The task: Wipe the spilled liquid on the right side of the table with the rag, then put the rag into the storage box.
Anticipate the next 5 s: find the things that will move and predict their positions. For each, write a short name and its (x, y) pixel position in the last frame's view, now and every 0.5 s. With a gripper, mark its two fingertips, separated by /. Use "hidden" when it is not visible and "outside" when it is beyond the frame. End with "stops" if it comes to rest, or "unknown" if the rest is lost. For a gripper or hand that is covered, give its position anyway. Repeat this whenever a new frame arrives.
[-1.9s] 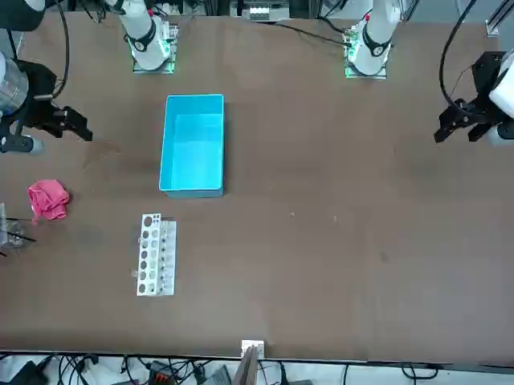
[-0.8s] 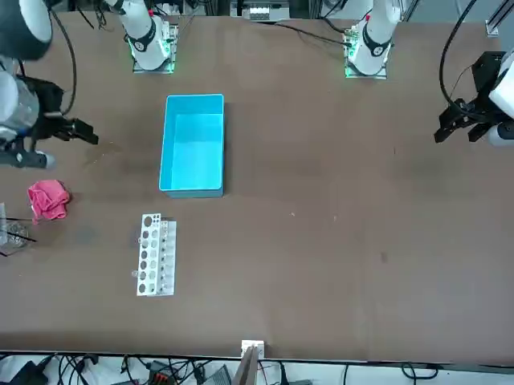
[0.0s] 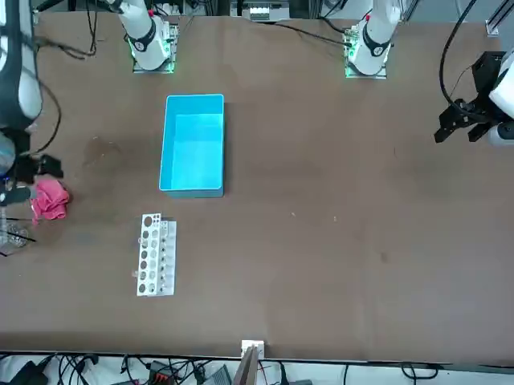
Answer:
left gripper: (62, 177)/(43, 174) (50, 193)/(37, 189) (55, 195)/(43, 192) (60, 197)/(48, 194) (62, 198)/(50, 195) (62, 199)/(51, 196) (60, 199)/(52, 197) (58, 199)/(53, 198) (55, 199)/(52, 198) (43, 197)/(40, 196) (27, 189)/(24, 188)

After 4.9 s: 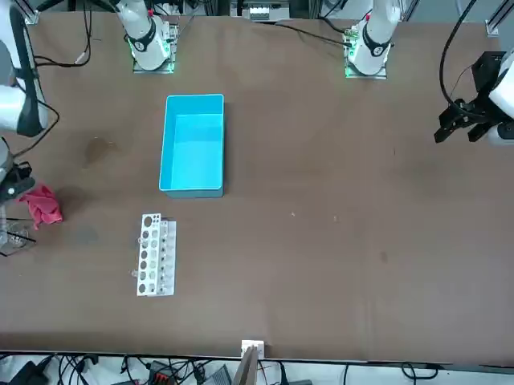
pink rag: (43, 205) (37, 192) (37, 185) (52, 189) (62, 176) (74, 159) (88, 147) (103, 143) (110, 144) (118, 149) (116, 167)
left gripper: (31, 192)/(28, 191) (16, 180)/(13, 179) (11, 172)/(7, 171) (38, 170)/(34, 171) (65, 146)/(61, 147) (89, 125)/(85, 126) (110, 116)/(106, 117) (131, 117)/(127, 118) (144, 129)/(140, 130) (143, 155)/(140, 156) (124, 189)/(121, 191)

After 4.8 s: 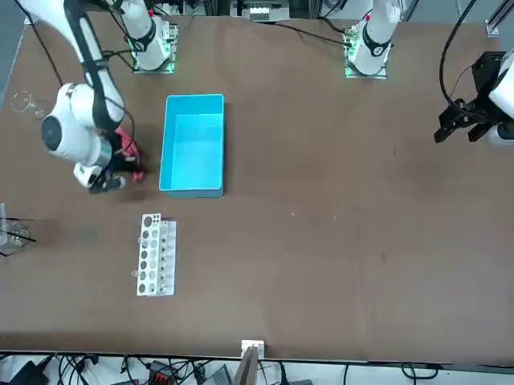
pink rag: (123, 152) (110, 182) (97, 212) (92, 223) (89, 228) (86, 233) (93, 205) (99, 178) (101, 158) (98, 145) (95, 133)
left gripper: (141, 170)/(138, 172) (107, 208)/(104, 210) (74, 246)/(70, 249) (71, 241)/(67, 243) (78, 221)/(74, 223) (85, 201)/(81, 203) (93, 172)/(89, 174) (101, 143)/(97, 145) (100, 124)/(96, 126) (90, 116)/(87, 118) (81, 108)/(78, 110)

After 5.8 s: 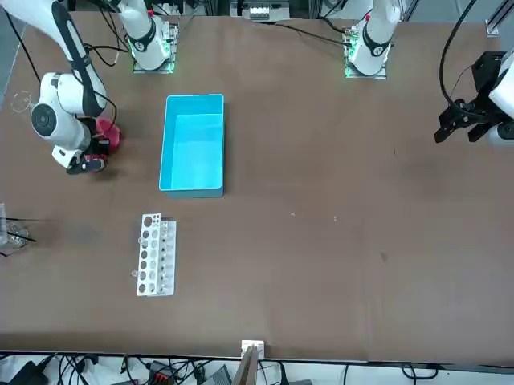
pink rag: (102, 140) (104, 155) (106, 177) (106, 195) (102, 211) (85, 213) (59, 190) (56, 156) (86, 138) (123, 131) (160, 124)
left gripper: (105, 156)/(101, 156) (108, 187)/(104, 188) (110, 221)/(106, 222) (100, 237)/(96, 239) (82, 239)/(78, 241) (56, 210)/(53, 212) (25, 166)/(22, 169) (25, 132)/(22, 135) (63, 117)/(60, 120) (104, 108)/(101, 110) (145, 99)/(141, 101)

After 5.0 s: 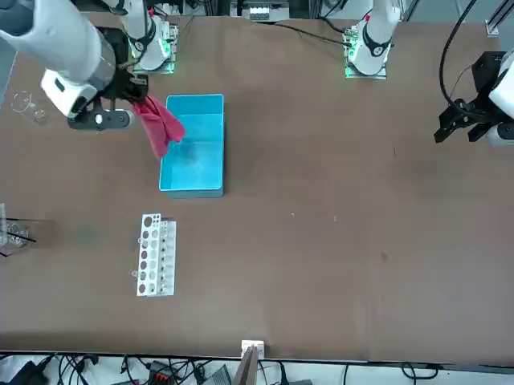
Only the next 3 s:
pink rag: (160, 124) (176, 147) (188, 161) (195, 168) stops
left gripper: (145, 99)/(141, 101) (167, 118)/(163, 120) (179, 128)/(170, 128) (182, 128)/(163, 126) (160, 138)/(135, 136) (125, 151)/(95, 149) (87, 160)/(55, 159)

